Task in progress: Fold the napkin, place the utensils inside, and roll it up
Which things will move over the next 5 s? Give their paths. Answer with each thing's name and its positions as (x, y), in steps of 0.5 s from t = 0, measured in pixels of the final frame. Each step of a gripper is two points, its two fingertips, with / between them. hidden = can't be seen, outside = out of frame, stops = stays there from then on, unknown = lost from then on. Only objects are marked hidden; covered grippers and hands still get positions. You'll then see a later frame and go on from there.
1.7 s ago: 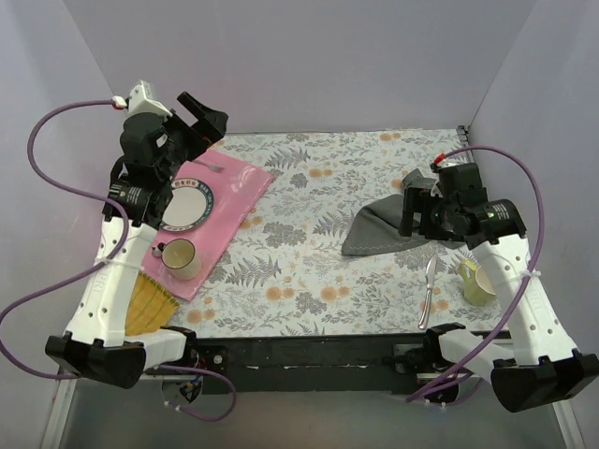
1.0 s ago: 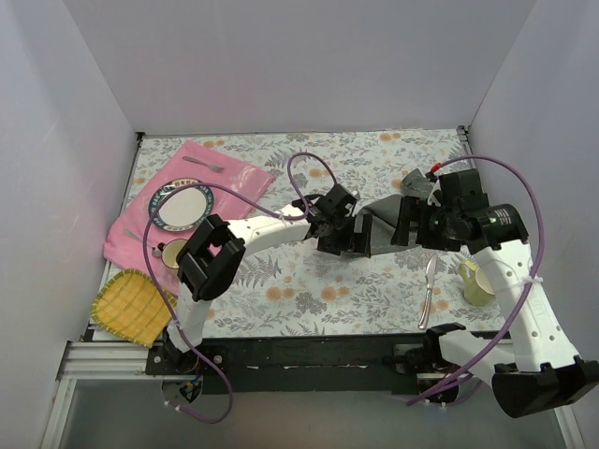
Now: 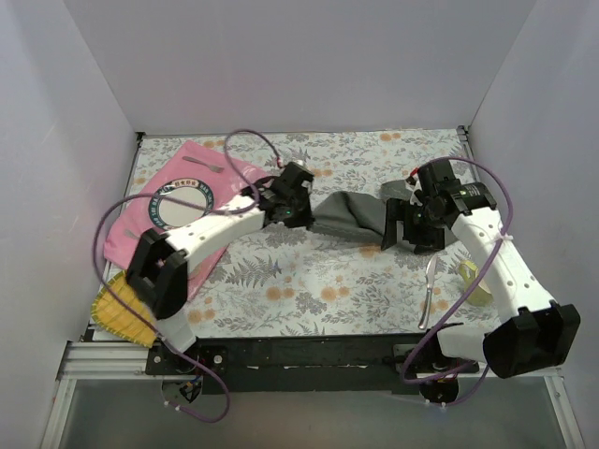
grey cloth napkin: (382, 215) (337, 232) (318, 239) (311, 225) (302, 208) (306, 219) (310, 230) (310, 233) (310, 235) (309, 237) (308, 239)
robot's left gripper: (309, 222)/(311, 222) (253, 243)/(255, 242) (259, 251)/(261, 250) (257, 253)/(259, 252) (234, 227)/(237, 226) (213, 210)/(215, 208) (249, 235)/(251, 234) (251, 234)/(254, 233) (252, 206)/(255, 205) (217, 164)/(220, 163) (249, 216)/(252, 214)
robot's right gripper: (383, 247)/(413, 251) (378, 244)/(405, 248) (318, 223)/(344, 214) (302, 226)/(316, 218) (339, 167)/(339, 167) (349, 196)/(350, 196) (355, 236)/(381, 237) (344, 261)/(360, 262) (351, 262)/(351, 262) (366, 231)/(366, 231) (356, 196)/(373, 199)

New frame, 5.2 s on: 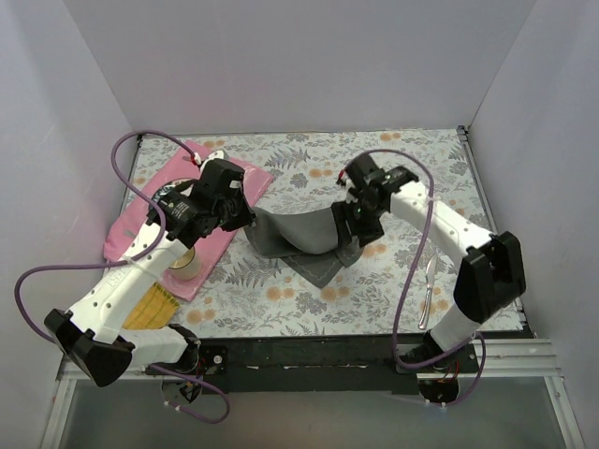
grey cloth napkin: (307, 240) (308, 239) (308, 239) (308, 239) (324, 194) (352, 147) (319, 225) (314, 244) stops
robot's left gripper: (251, 215)/(254, 214) (252, 220)/(254, 219) (250, 222)/(253, 221) (249, 221)/(252, 220) (264, 190)/(266, 188) (279, 95)/(281, 93) (240, 257)/(242, 256) (213, 255)/(236, 244) (248, 230)/(266, 222) (247, 231)/(268, 224) (247, 224)/(268, 217)
robot's right gripper: (341, 248)/(360, 245) (317, 285)/(332, 278) (315, 288)/(328, 280) (324, 281)/(324, 281) (372, 181)/(372, 181) (446, 136)/(446, 136) (377, 304)/(377, 304) (361, 287)/(379, 285) (377, 214)/(393, 217) (385, 221)/(400, 224) (393, 220)/(393, 221)

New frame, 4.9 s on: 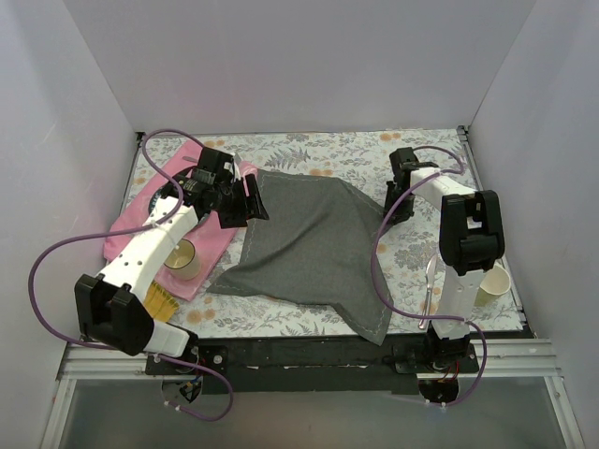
grey cloth napkin: (314, 245) (332, 243) (350, 227) (350, 226) (350, 226) (347, 225) (346, 223) (346, 223) (346, 224) (349, 227) (350, 229)
robot's left gripper: (247, 224)/(268, 217) (249, 226)/(269, 219) (258, 224)/(279, 214) (269, 201)/(288, 196) (275, 195)/(288, 194) (281, 184)/(283, 184) (278, 177)/(280, 177) (281, 175)/(293, 174) (292, 174)/(309, 172) (279, 196)/(297, 192) (277, 215)/(299, 206)
robot's right gripper: (389, 221)/(395, 223) (424, 184)/(424, 184) (410, 151)/(430, 154) (377, 218)/(396, 218) (384, 245)/(403, 245) (382, 256)/(398, 257) (397, 280)/(412, 282) (396, 250)/(411, 252) (399, 271)/(414, 273) (396, 261)/(415, 263) (376, 249)/(394, 249)

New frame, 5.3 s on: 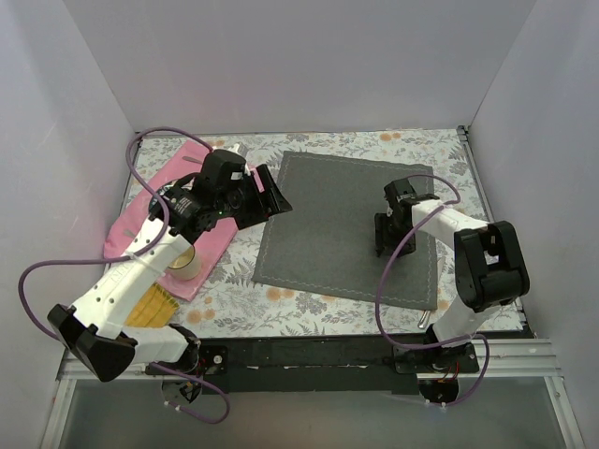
grey cloth napkin: (351, 230) (355, 233) (355, 233) (355, 233) (355, 233) (359, 232) (364, 230) (380, 221) (386, 215) (389, 211) (390, 210)
robot's left gripper: (268, 217)/(291, 206) (253, 207)/(282, 194) (198, 201)/(226, 189) (187, 204)/(219, 194) (181, 205)/(214, 196) (181, 206)/(214, 197) (203, 202)/(239, 193) (243, 198)/(276, 188) (257, 192)/(290, 184) (262, 188)/(295, 180) (265, 188)/(297, 180)
robot's right gripper: (380, 255)/(398, 256) (351, 245)/(374, 239) (266, 271)/(278, 263) (253, 284)/(264, 276) (256, 286)/(267, 278) (261, 281)/(262, 281) (311, 226)/(311, 226) (386, 192)/(386, 192) (411, 179)/(411, 179) (426, 172)/(426, 172) (428, 177)/(428, 177)

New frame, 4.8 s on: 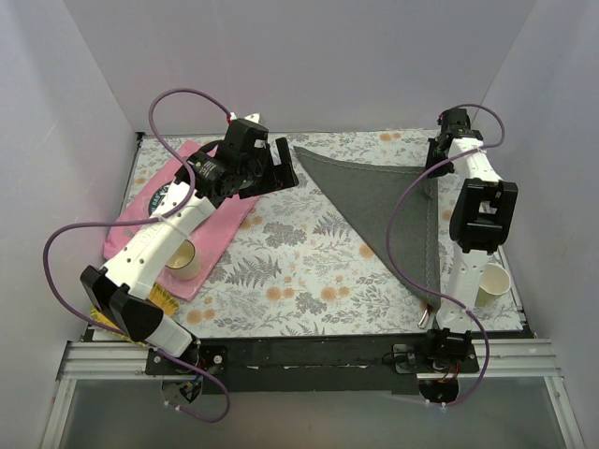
grey cloth napkin: (390, 210) (390, 210) (390, 210) (390, 210) (390, 210) (390, 210) (388, 210) (375, 203) (372, 202) (369, 200) (367, 199)
robot's left gripper: (264, 188)/(297, 180) (265, 188)/(298, 180) (272, 195)/(302, 186) (285, 187)/(309, 178) (296, 169)/(308, 163) (298, 160)/(310, 153) (298, 160)/(307, 154) (285, 149)/(286, 148) (274, 148)/(277, 147) stops
robot's right gripper: (430, 175)/(430, 175) (427, 179)/(427, 179) (426, 167)/(444, 170) (376, 196)/(392, 200) (383, 202)/(399, 207) (386, 204)/(403, 209) (390, 213)/(406, 218) (405, 248)/(421, 252) (408, 266)/(423, 269) (407, 273)/(412, 274) (411, 279)/(416, 281)

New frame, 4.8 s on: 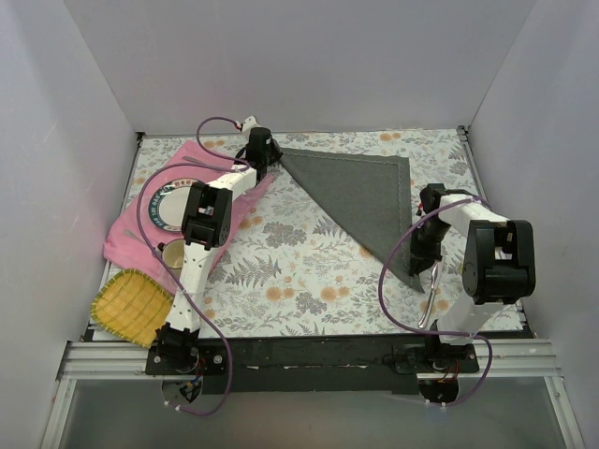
robot's left gripper: (275, 150)/(278, 149) (275, 151)/(278, 149) (276, 151)/(279, 149) (274, 153)/(282, 147) (274, 137)/(289, 127) (278, 166)/(293, 156) (279, 207)/(295, 199) (273, 218)/(290, 211) (271, 219)/(289, 212) (269, 219)/(287, 212) (266, 217)/(285, 210)
robot's right gripper: (412, 274)/(414, 274) (411, 272)/(424, 276) (419, 288)/(419, 288) (419, 271)/(426, 273) (405, 194)/(417, 200) (387, 238)/(399, 241) (427, 286)/(437, 292) (430, 299)/(438, 303) (430, 297)/(438, 301) (427, 301)/(432, 304) (429, 305)/(436, 308)

